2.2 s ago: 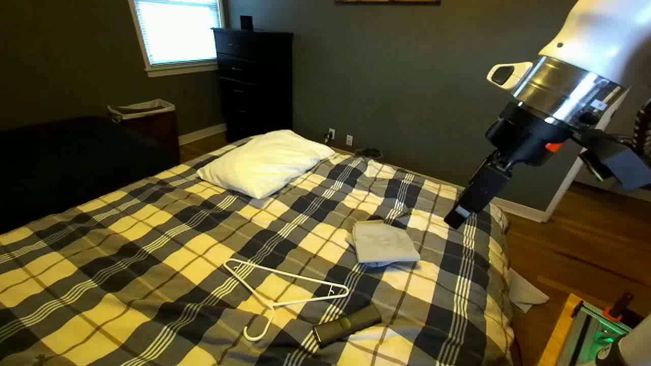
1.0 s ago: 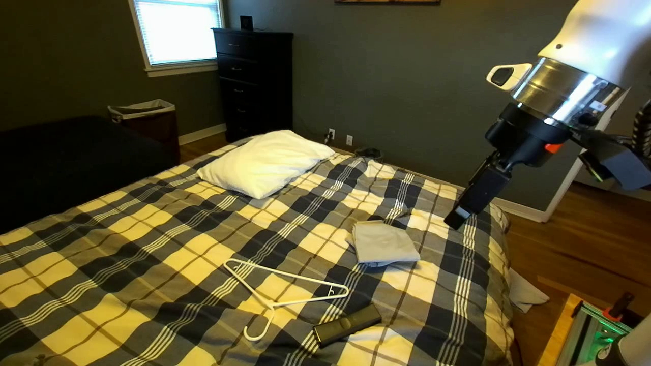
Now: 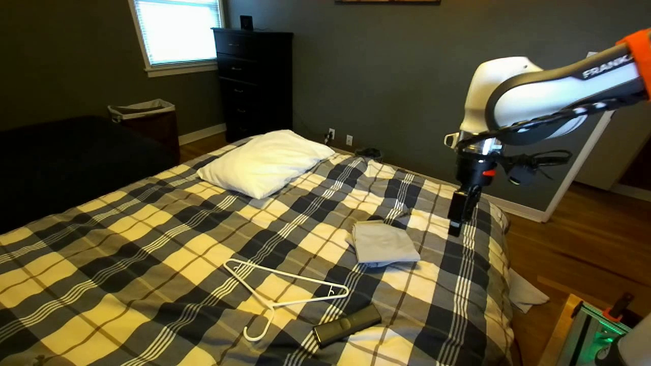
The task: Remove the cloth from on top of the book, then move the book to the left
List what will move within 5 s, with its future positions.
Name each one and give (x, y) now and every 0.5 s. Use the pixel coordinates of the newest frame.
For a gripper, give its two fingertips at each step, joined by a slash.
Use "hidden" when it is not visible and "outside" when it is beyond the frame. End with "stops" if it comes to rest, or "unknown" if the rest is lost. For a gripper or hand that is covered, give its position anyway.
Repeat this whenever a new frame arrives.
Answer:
gripper: (465, 220)/(454, 235) (458, 219)/(444, 234) (449, 215)/(431, 231) (410, 220)/(397, 242) (396, 216)/(386, 239) (375, 222)/(372, 252) (369, 227)/(365, 255) (374, 230)/(369, 258) (366, 234)/(363, 261) (356, 238)/(354, 264) (368, 245)/(366, 272)

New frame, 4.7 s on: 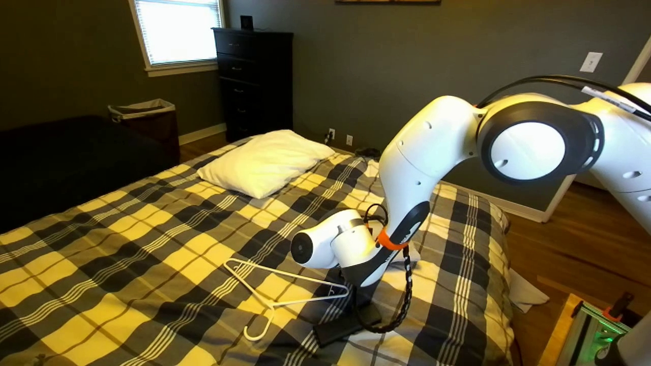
folded grey cloth: (386, 243) (386, 243) (386, 243) (385, 243) (385, 242) (376, 226) (352, 203) (336, 201) (322, 204) (298, 217) (297, 231)
gripper: (357, 241)/(355, 267) (378, 244)/(375, 270) (377, 232)/(375, 258) (376, 236)/(374, 253) (375, 244)/(375, 248) (365, 230)/(365, 233) (330, 180)/(330, 182) (327, 174)/(327, 176) (306, 188)/(306, 190) (276, 195)/(272, 207) (266, 195)/(257, 219)

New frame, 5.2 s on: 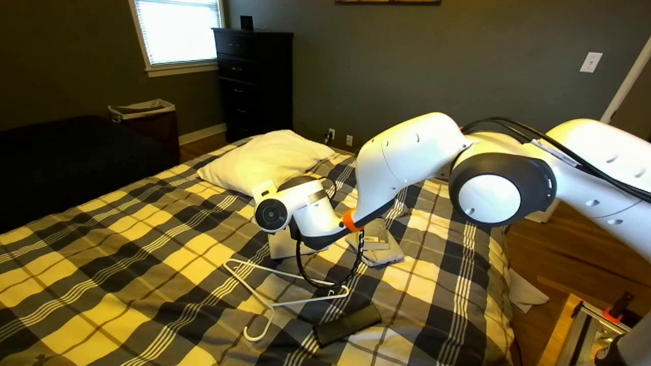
gripper: (281, 198)/(274, 222) (306, 229)/(303, 255) (351, 235)/(346, 262) (360, 234)/(354, 260) (378, 232)/(375, 258) (400, 231)/(393, 255) (410, 230)/(398, 252) (404, 226)/(393, 249) (384, 226)/(377, 250) (391, 229)/(386, 253) (399, 222)/(394, 246)

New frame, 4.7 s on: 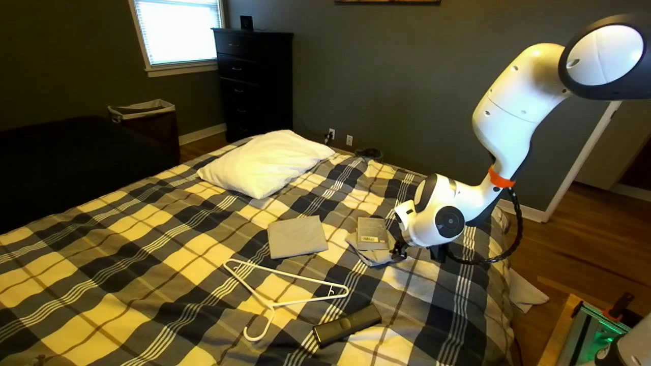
gripper: (396, 227)/(391, 251) (396, 222)/(392, 245) (384, 230)/(382, 253) (381, 228)/(379, 251) (374, 225)/(371, 248) (366, 224)/(365, 248) (368, 226)/(369, 250) (372, 229)/(373, 253) (380, 223)/(379, 246) (379, 218)/(377, 241) (375, 213)/(372, 237)

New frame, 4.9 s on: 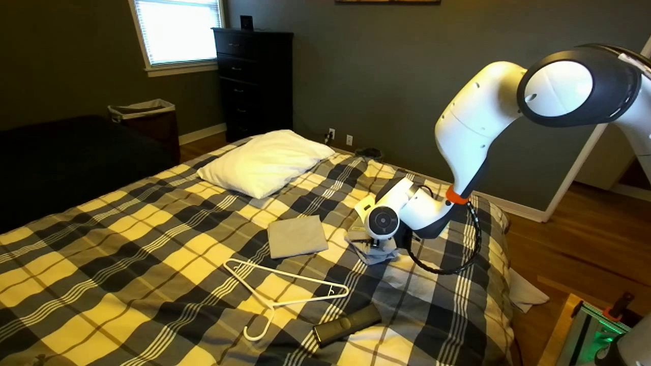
grey book with barcode: (367, 227) (367, 224) (365, 220) (356, 211) (348, 201) (338, 192) (290, 187) (209, 200) (139, 230) (145, 259) (207, 277)
gripper: (377, 215)/(374, 239) (372, 211)/(369, 235) (372, 212)/(369, 233) (375, 219)/(373, 227) (365, 202)/(363, 209) (351, 195)/(349, 203) (303, 182)/(302, 191) (233, 197)/(234, 207) (151, 222)/(152, 235) (163, 250)/(164, 262) (237, 259)/(238, 270)

